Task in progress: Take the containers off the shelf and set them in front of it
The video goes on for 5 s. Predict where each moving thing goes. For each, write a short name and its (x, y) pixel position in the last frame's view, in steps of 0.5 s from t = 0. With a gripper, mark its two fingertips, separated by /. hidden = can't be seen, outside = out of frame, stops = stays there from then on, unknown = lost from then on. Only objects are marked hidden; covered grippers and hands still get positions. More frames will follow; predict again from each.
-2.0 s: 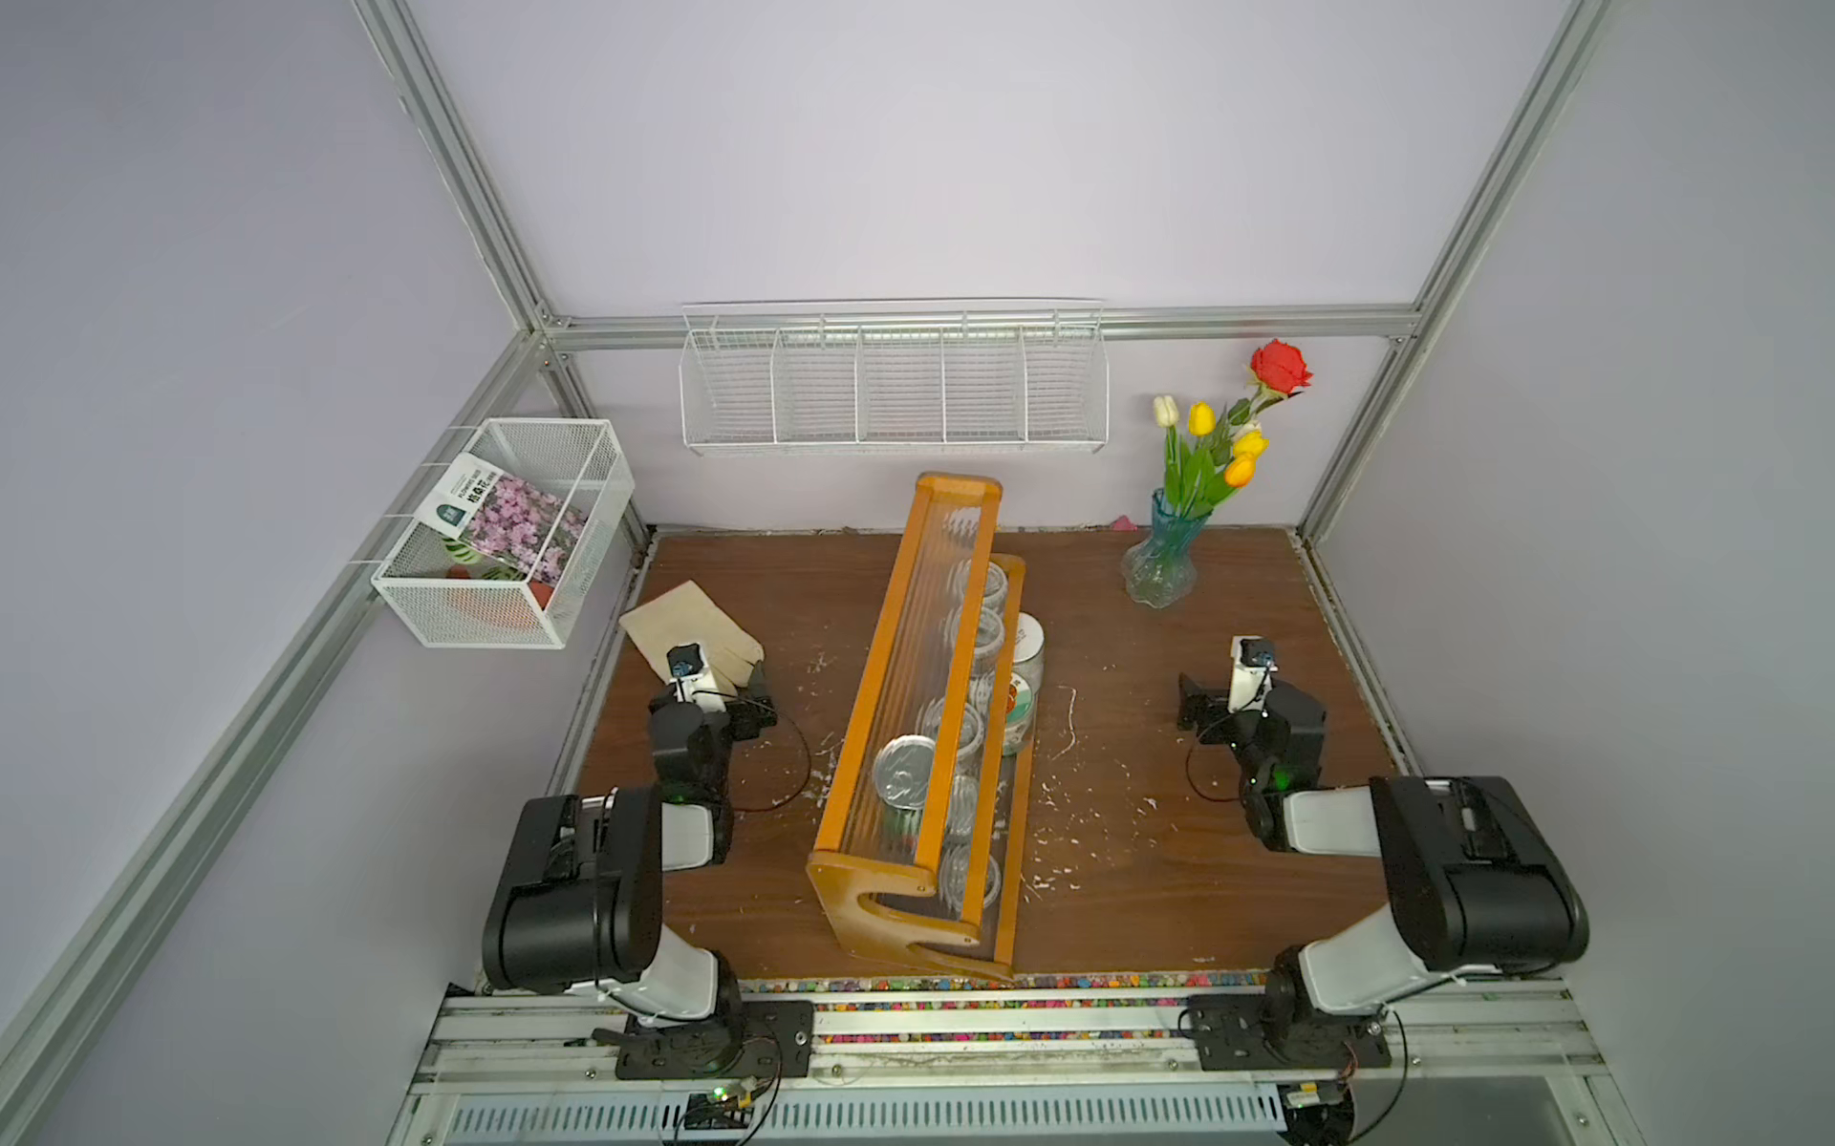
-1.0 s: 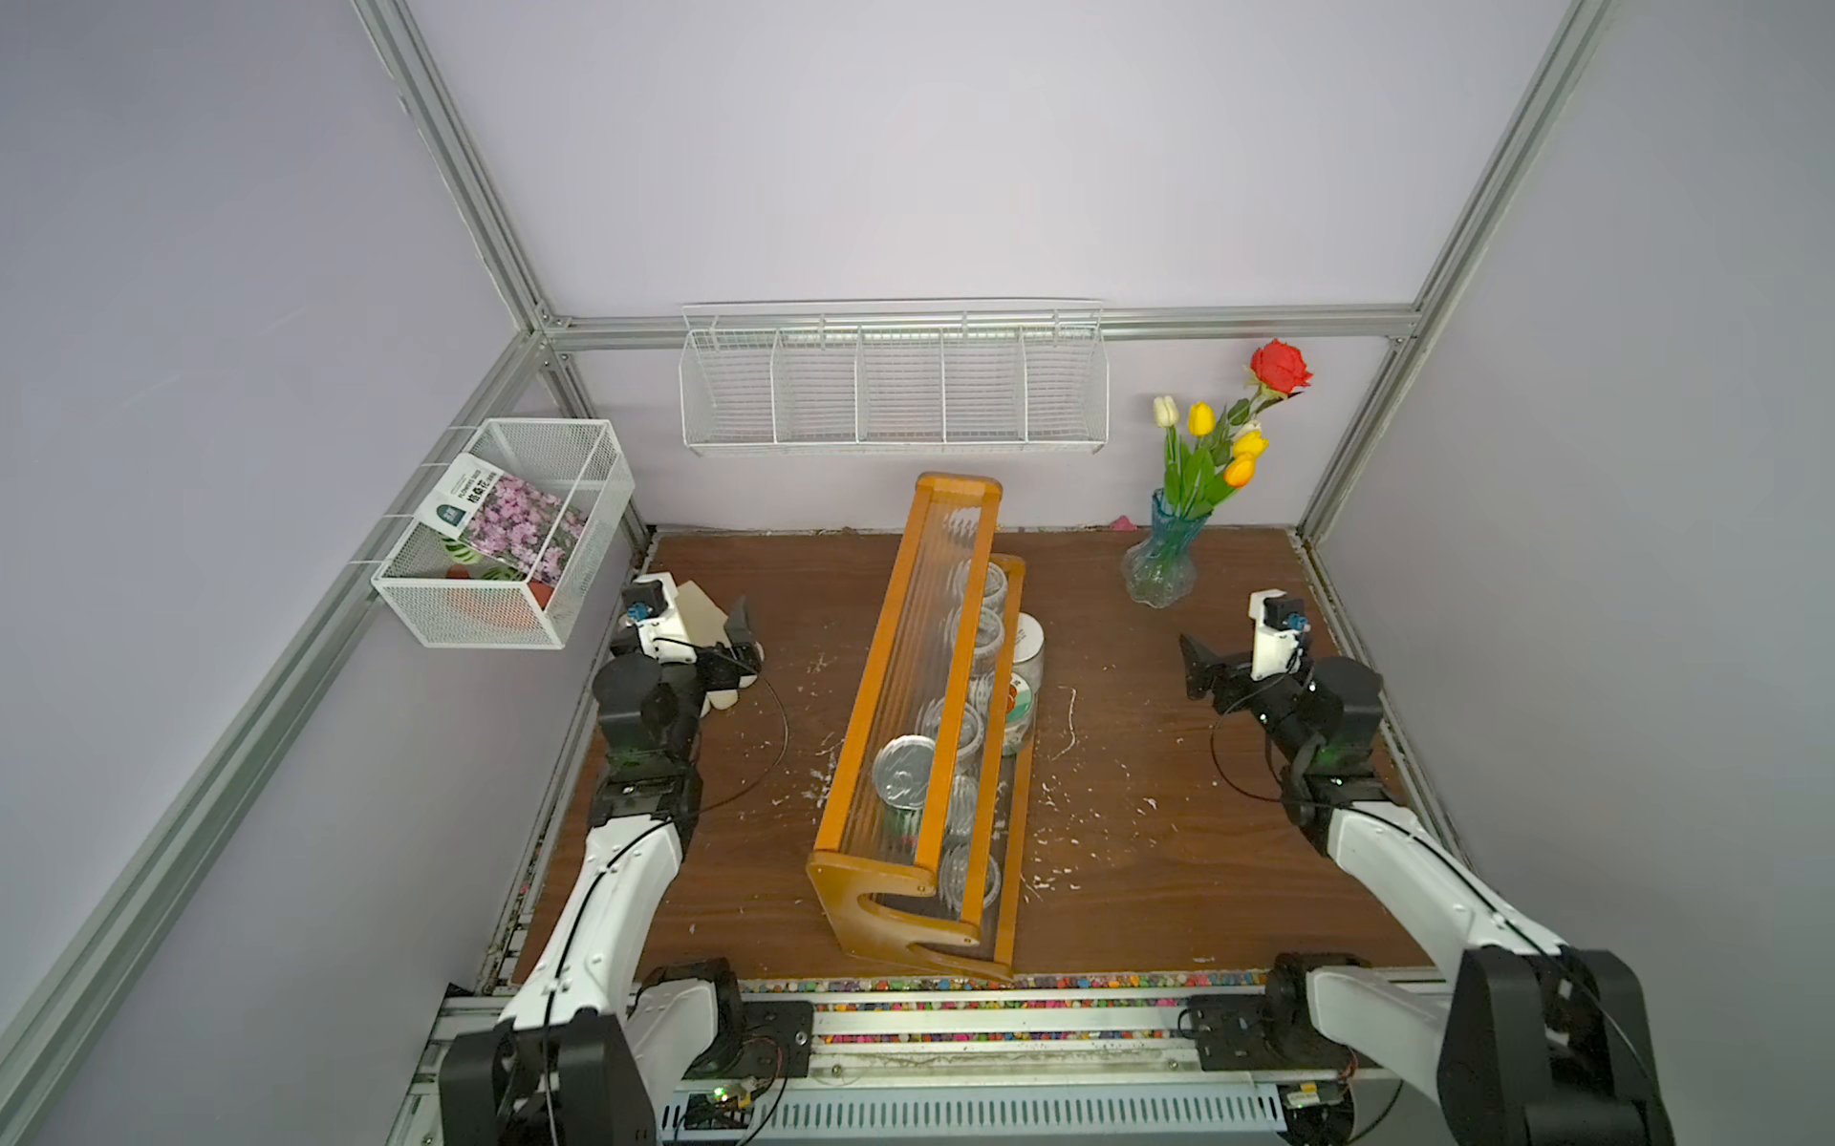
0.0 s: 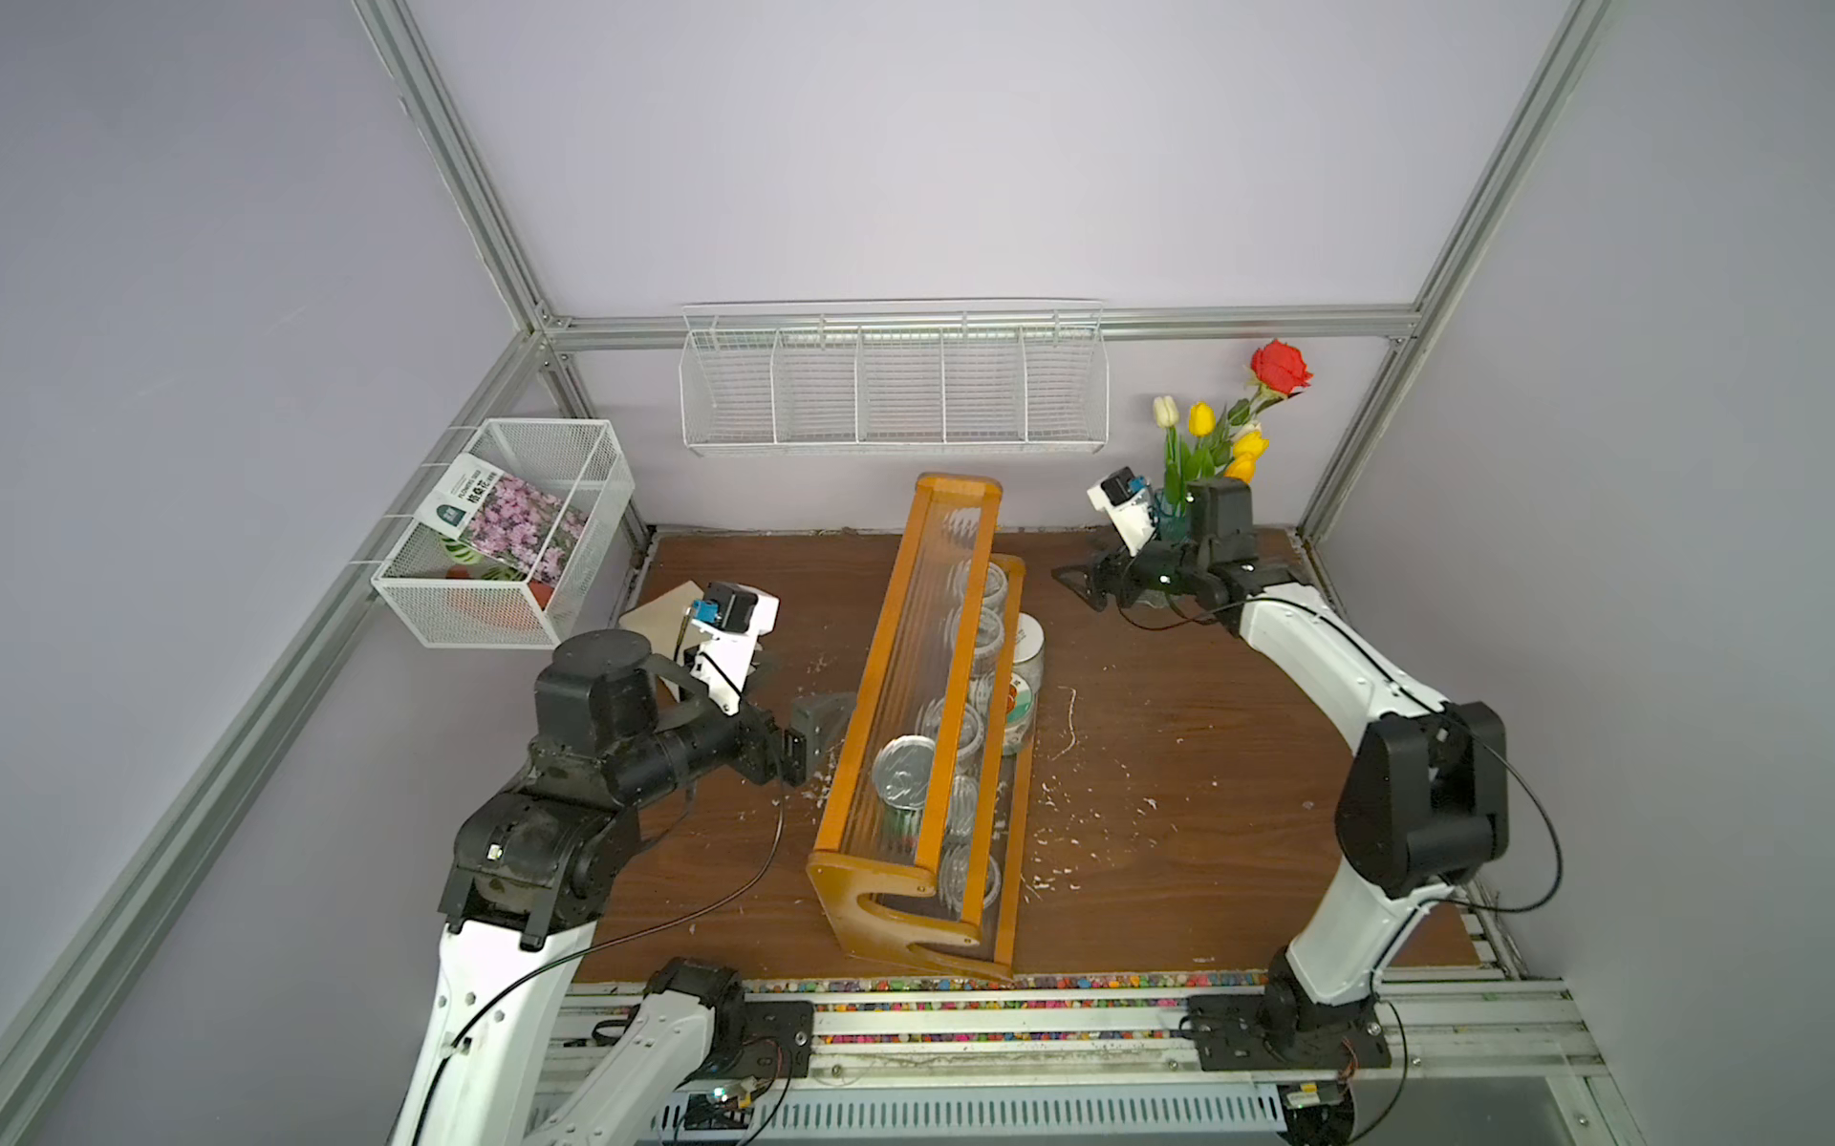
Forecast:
orange wooden shelf: (932, 731) (932, 731) (932, 731) (929, 731) (934, 726) (939, 695) (942, 682) (943, 682) (946, 684) (948, 678) (961, 672)
tall metal can: (906, 785) (906, 785) (906, 785) (899, 787) (893, 770) (871, 714) (863, 693) (863, 693) (865, 696) (868, 685) (872, 674)
clear lidded cup: (952, 733) (952, 733) (952, 733) (947, 738) (953, 735) (941, 695) (937, 681) stops
clear lidded cup: (975, 636) (975, 636) (975, 636) (977, 641) (1005, 646) (1016, 629) (1022, 624) (1024, 627) (1026, 630) (1031, 626) (1042, 629)
clear cup with green label: (981, 590) (981, 590) (981, 590) (985, 595) (1025, 603) (1049, 592) (1061, 591) (1066, 595) (1069, 598) (1076, 596) (1090, 603)
small clear tub: (969, 877) (969, 877) (969, 877) (960, 881) (942, 878) (905, 832) (892, 812) (892, 811) (892, 813) (887, 802) (886, 793)
clear tub with white contents: (966, 811) (966, 811) (966, 811) (959, 813) (955, 809) (936, 774) (931, 761) stops
white can: (1015, 653) (1015, 653) (1015, 653) (1017, 658) (1052, 670) (1069, 671) (1076, 672) (1080, 675) (1083, 678) (1088, 679) (1100, 690)
robot's left gripper: (782, 659)/(851, 698) (827, 678)/(886, 732) (839, 665)/(896, 719) (834, 656)/(895, 707) (814, 636)/(882, 682) (770, 642)/(848, 679) (706, 716)/(785, 725) (740, 791)/(799, 786) (780, 807)/(822, 792) (802, 785)/(815, 779) (799, 756)/(807, 752)
robot's right gripper: (1054, 572)/(1086, 543) (1006, 576)/(1026, 557) (995, 566)/(1004, 555) (998, 568)/(1002, 561) (1053, 581)/(1057, 576) (1094, 576)/(1098, 573) (1108, 582)/(1113, 579) (1112, 584)/(1118, 581) (1117, 589)/(1122, 586) (1123, 590)/(1128, 588) (1142, 600)/(1147, 598)

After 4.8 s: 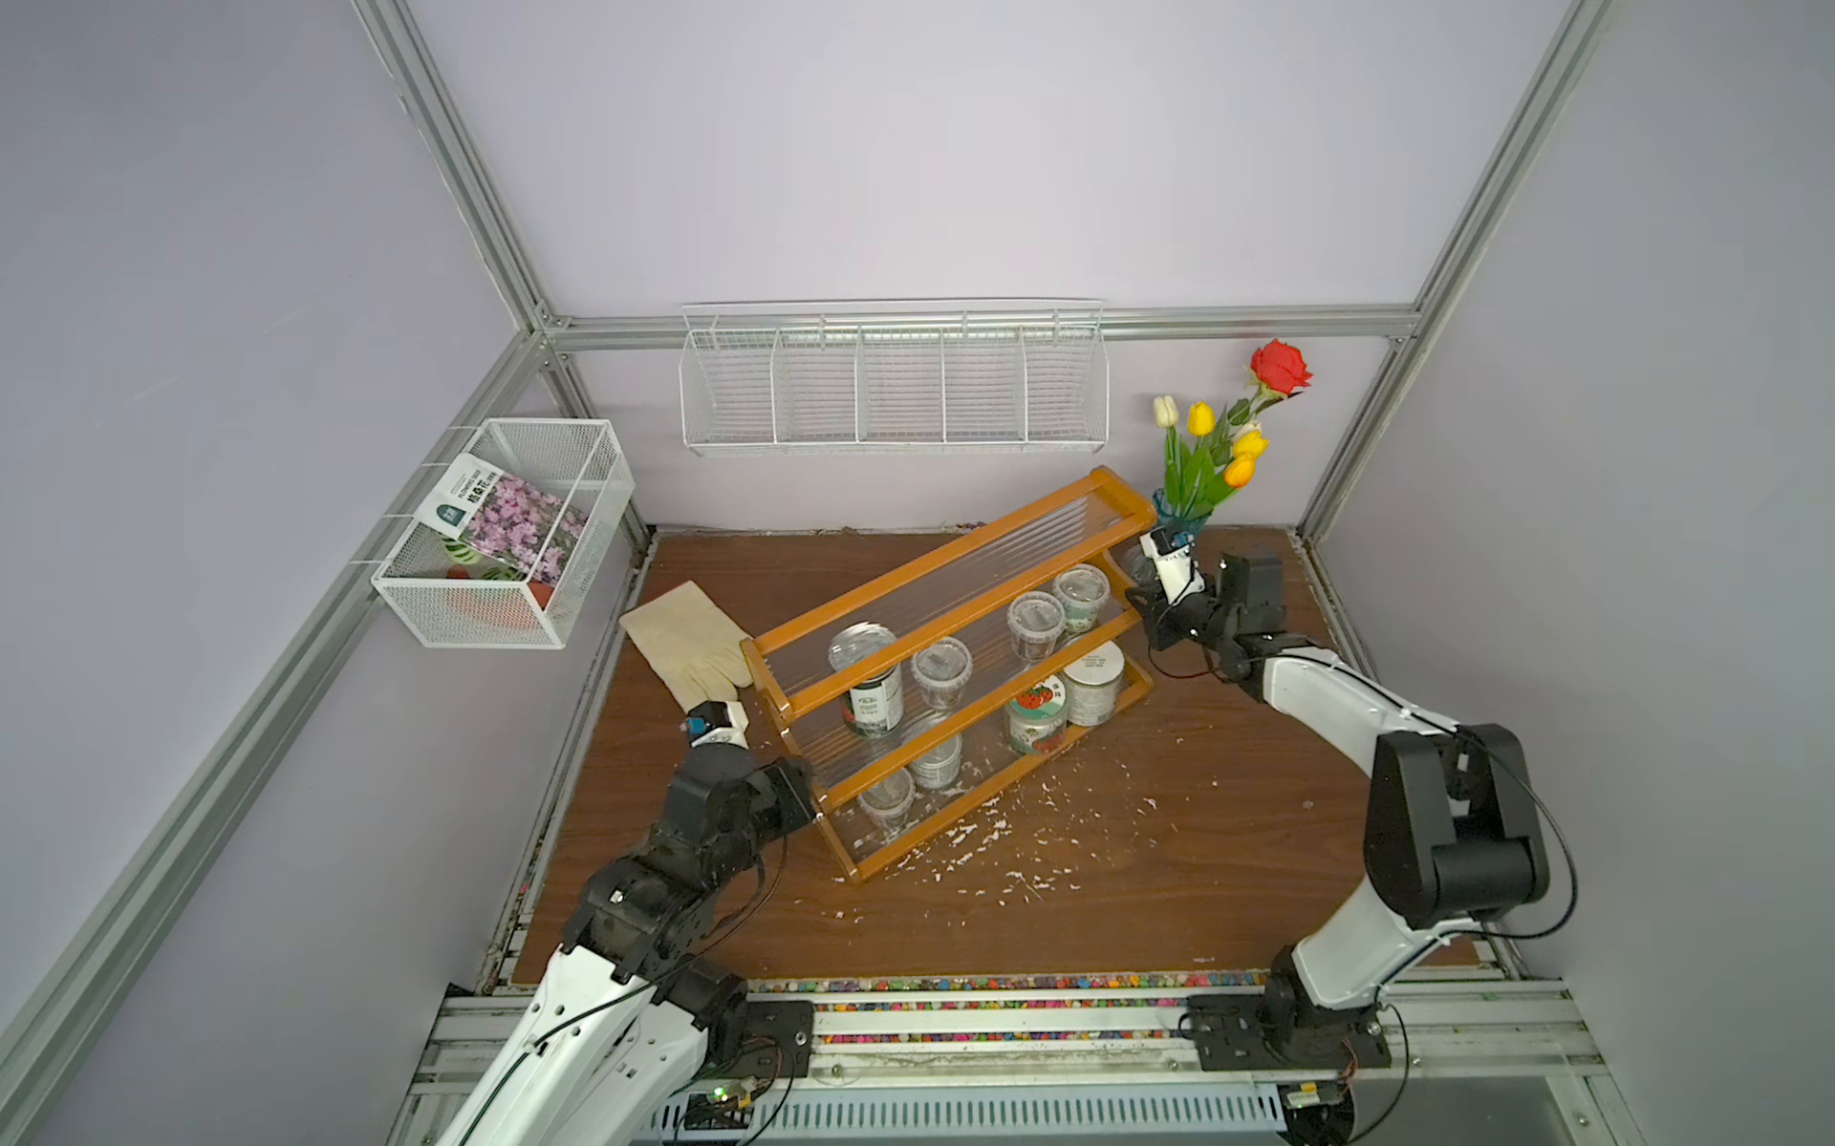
orange wooden shelf: (952, 673) (972, 671) (986, 663) (995, 655) (998, 645) (998, 632) stops
tall metal can: (869, 679) (875, 668) (879, 651) (880, 629) (882, 606) (886, 589) stops
clear lidded cup: (940, 670) (950, 670) (954, 662) (952, 648) (950, 633) (952, 618) stops
clear cup with green label: (1081, 596) (1101, 612) (1115, 621) (1121, 630) (1121, 631) (1121, 618) stops
small clear tub: (886, 796) (886, 790) (881, 772) (872, 748) (868, 724) (872, 707) stops
clear tub with white contents: (935, 753) (939, 756) (939, 746) (935, 730) (933, 713) (935, 698) stops
white can: (1092, 682) (1108, 700) (1114, 712) (1113, 720) (1109, 721) (1107, 709) stops
robot's left gripper: (801, 771)/(809, 767) (794, 735)/(802, 731) (796, 701)/(801, 699) (791, 664)/(796, 662) (800, 635)/(805, 634) (805, 615)/(810, 614) (806, 610)/(813, 609) (799, 629)/(820, 624) (776, 672)/(813, 667) (849, 661)/(908, 684) (845, 607)/(913, 625)
robot's right gripper: (1130, 592)/(1135, 589) (1157, 616)/(1163, 614) (1175, 631)/(1181, 629) (1177, 647)/(1183, 647) (1182, 658)/(1189, 658) (1180, 642)/(1188, 642) (1180, 637)/(1187, 637) (1186, 632)/(1207, 633) (1193, 635)/(1239, 635) (1125, 683)/(1188, 657) (1100, 700)/(1157, 663)

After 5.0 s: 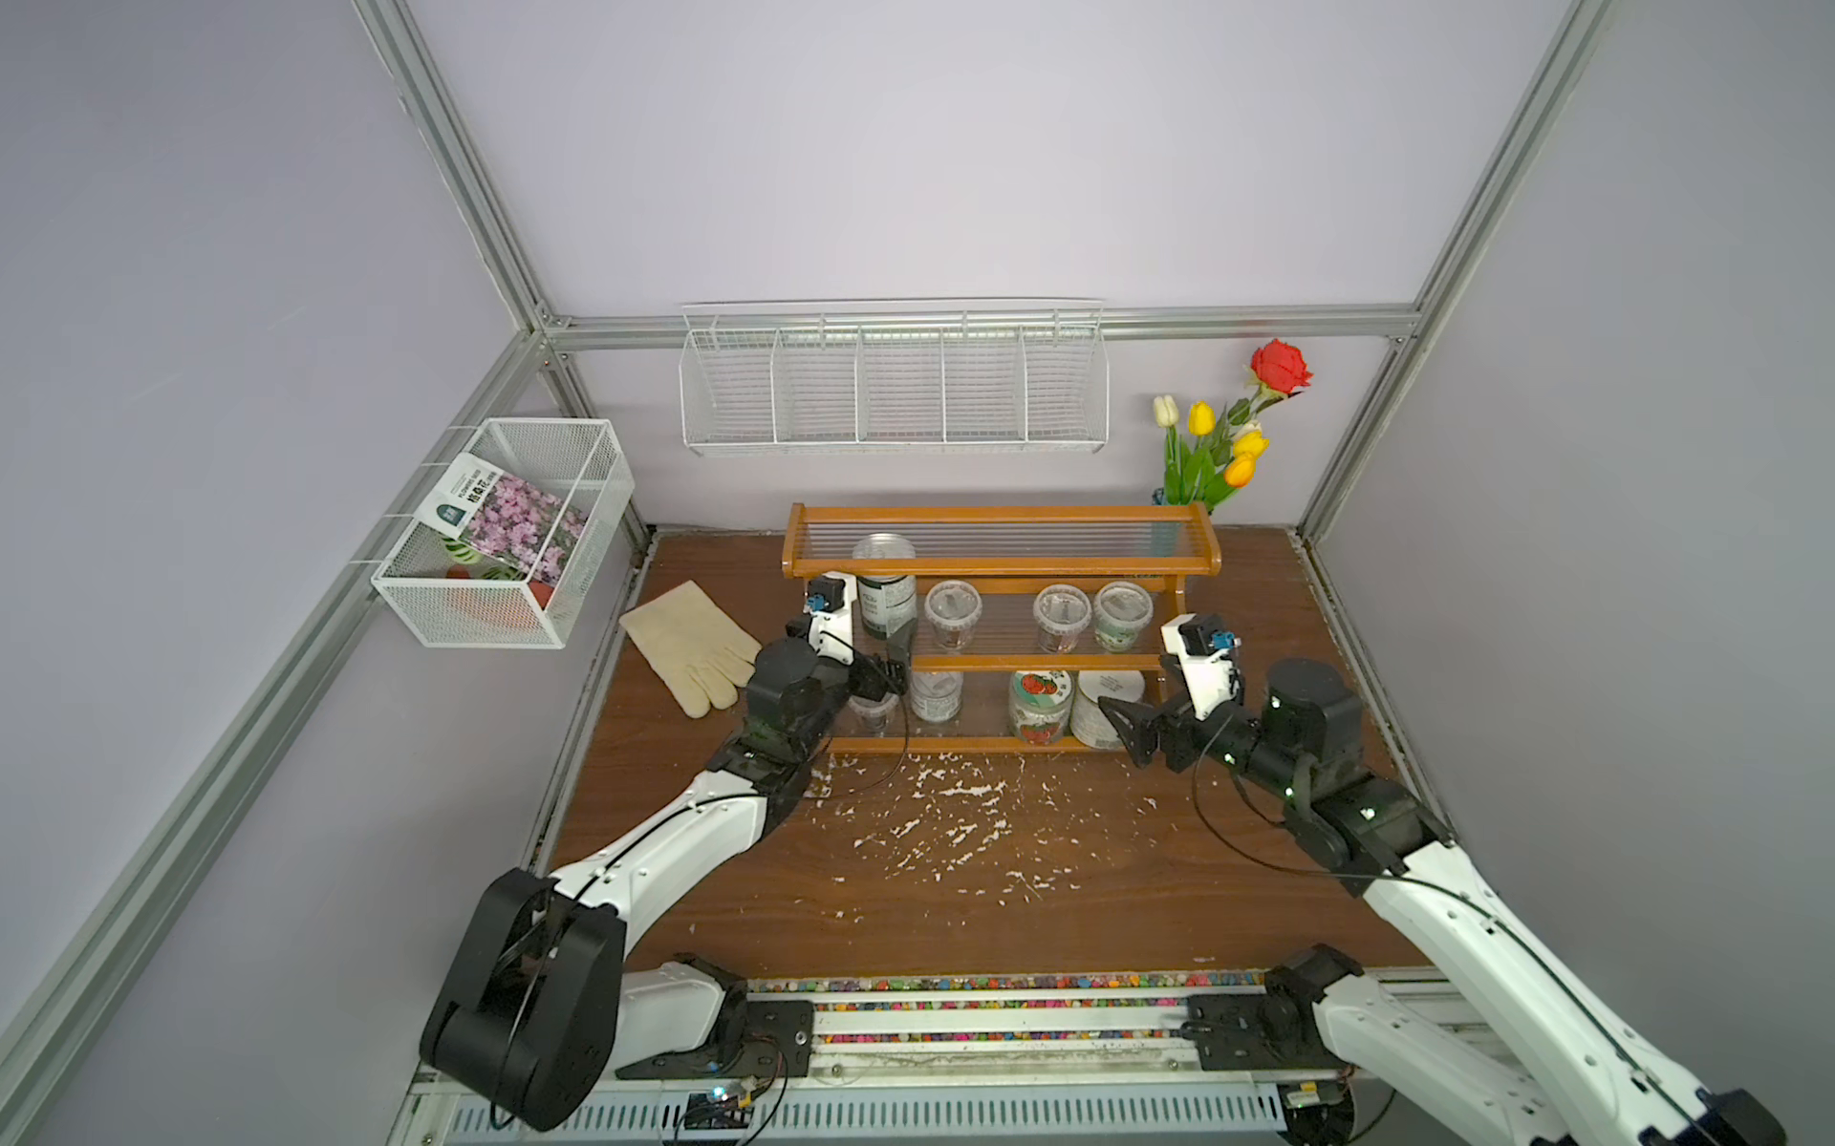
tall metal can: (886, 584) (886, 585) (884, 597) (881, 648) (886, 748) (875, 799) (863, 776) stops
robot's left gripper: (845, 607)/(913, 625) (853, 570)/(920, 585) (867, 564)/(918, 578) (862, 620)/(913, 640) (894, 780)/(943, 800) (846, 775)/(898, 785) (836, 755)/(889, 762) (834, 759)/(903, 770) (858, 682)/(932, 705) (912, 630)/(979, 656) (927, 596)/(993, 619)
robot's right gripper: (1100, 700)/(1157, 663) (1100, 700)/(1157, 662) (1099, 708)/(1155, 667) (1097, 717)/(1151, 676) (1088, 728)/(1138, 683) (1090, 729)/(1141, 681) (1090, 727)/(1140, 679) (1090, 730)/(1140, 683) (1091, 736)/(1140, 689) (1106, 721)/(1159, 679) (1102, 719)/(1155, 677)

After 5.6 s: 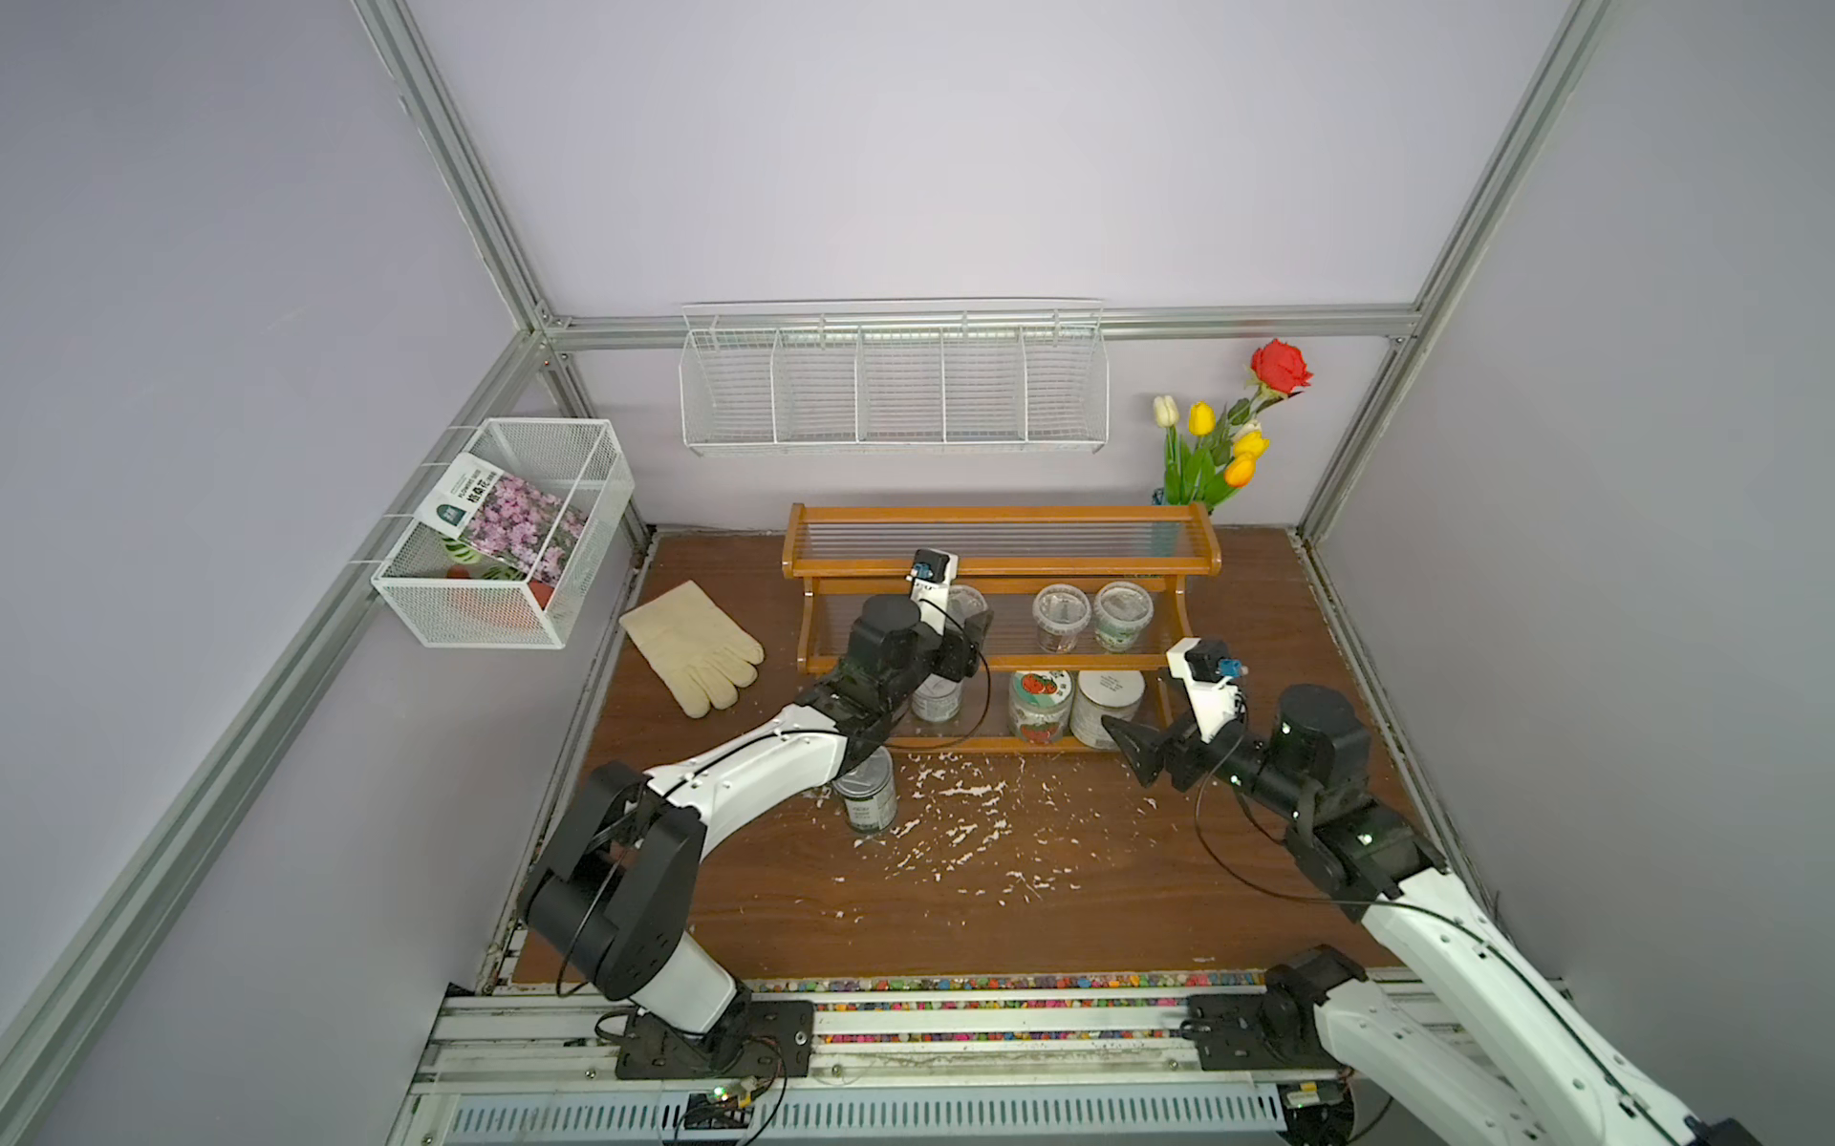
clear lidded cup: (960, 619) (1001, 682) (983, 749) (969, 803) stops
clear lidded cup: (1061, 616) (1061, 616) (1061, 616) (1061, 616) (1061, 616) (1061, 616) (1061, 616) (1059, 616) (1058, 614) (1066, 625) (1067, 725)
robot's left gripper: (942, 598)/(989, 615) (983, 652)/(1028, 681) (992, 769)/(1036, 798) (958, 769)/(1005, 784) (948, 774)/(1004, 789) (945, 747)/(1014, 768) (927, 672)/(996, 697) (899, 679)/(967, 702) (894, 686)/(962, 707) (891, 688)/(958, 708) (875, 683)/(941, 699)
robot's right gripper: (1104, 718)/(1157, 675) (1109, 721)/(1161, 677) (1126, 720)/(1182, 681) (1125, 724)/(1180, 686) (1122, 723)/(1178, 685) (1110, 725)/(1162, 689) (1057, 678)/(1113, 649) (1031, 632)/(1090, 615) (1032, 604)/(1084, 593) (1035, 610)/(1081, 597) (1036, 719)/(1076, 688)

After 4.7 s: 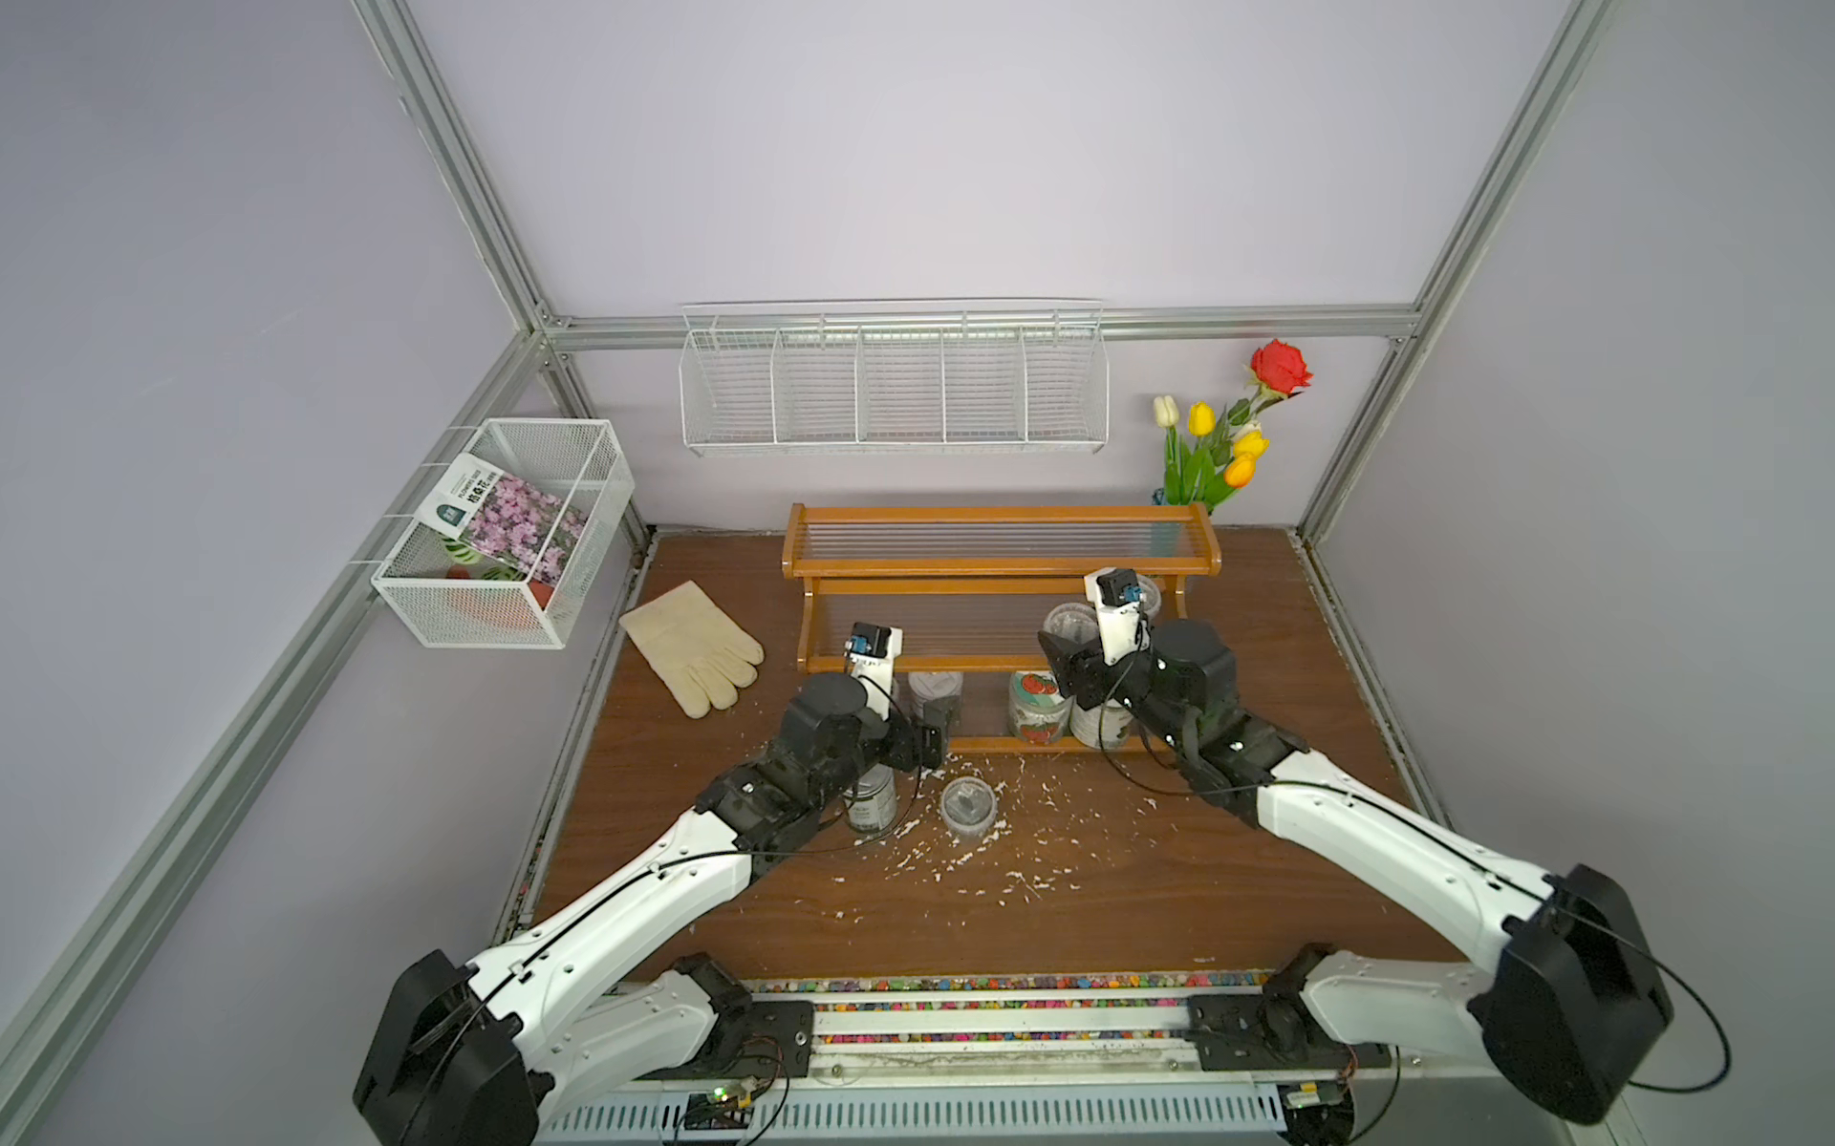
clear lidded cup: (1072, 636) (1066, 768) (1060, 812) stops
clear cup with green label: (1130, 607) (1130, 607) (1130, 607) (1130, 607) (1130, 607) (1130, 607) (1130, 607) (1134, 607) (1146, 659) (1146, 764) (1151, 812)
robot's left gripper: (888, 683)/(954, 702) (867, 678)/(931, 693) (868, 680)/(933, 695) (869, 681)/(933, 696) (866, 686)/(930, 699) (864, 688)/(928, 702) (864, 690)/(927, 704) (874, 678)/(936, 691) (900, 661)/(956, 678) (926, 667)/(979, 689) (929, 671)/(983, 693)
robot's right gripper: (1041, 633)/(1086, 614) (1040, 809)/(1075, 774) (1031, 815)/(1068, 788) (1024, 811)/(1074, 778) (1087, 709)/(1151, 687) (1113, 617)/(1179, 606) (1101, 588)/(1164, 578) (1105, 584)/(1148, 575) (1113, 629)/(1155, 614) (1118, 763)/(1158, 746) (1121, 795)/(1163, 790)

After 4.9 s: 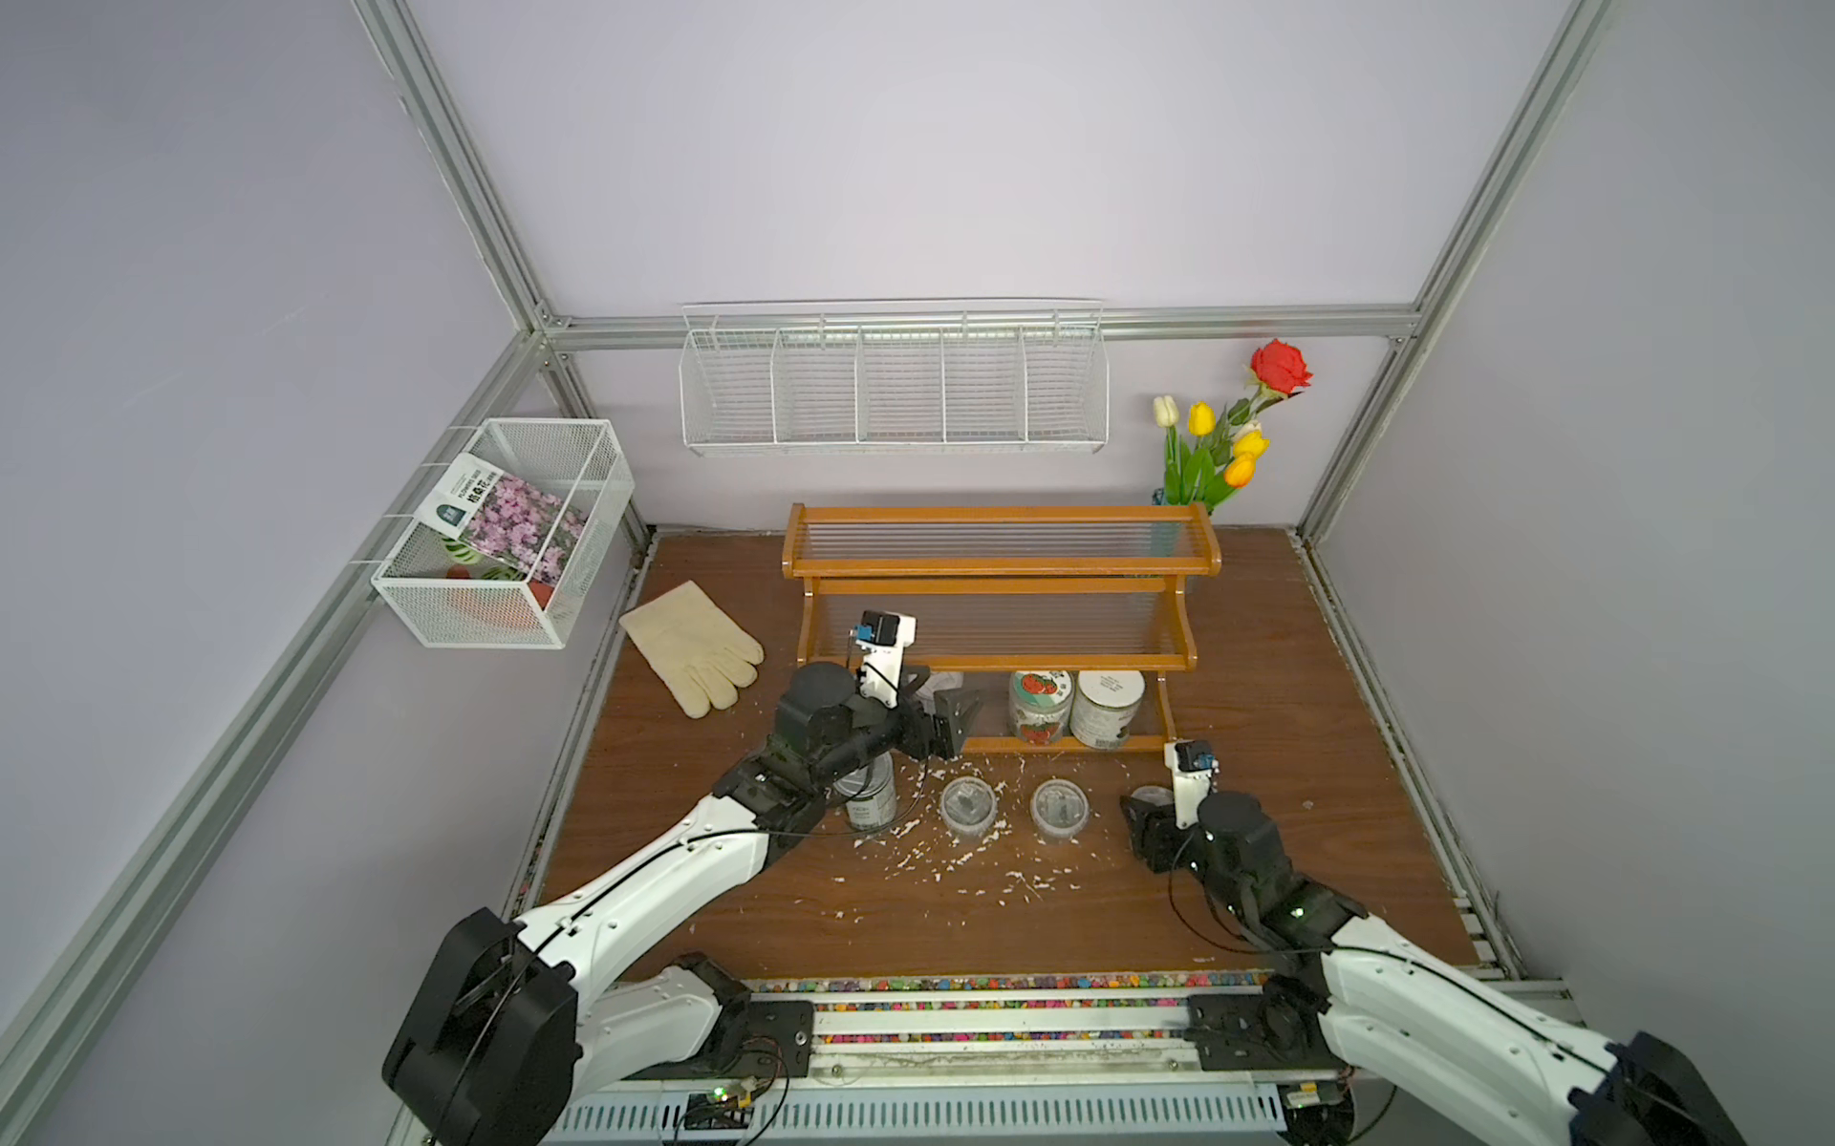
robot's left gripper: (930, 671)/(984, 693) (926, 676)/(980, 699) (893, 695)/(954, 712) (843, 697)/(909, 703) (838, 713)/(902, 718) (839, 707)/(903, 712) (845, 695)/(907, 701) stops
robot's right gripper: (1125, 799)/(1165, 793) (1119, 784)/(1166, 781) (1116, 775)/(1178, 770) (1135, 747)/(1205, 743) stops

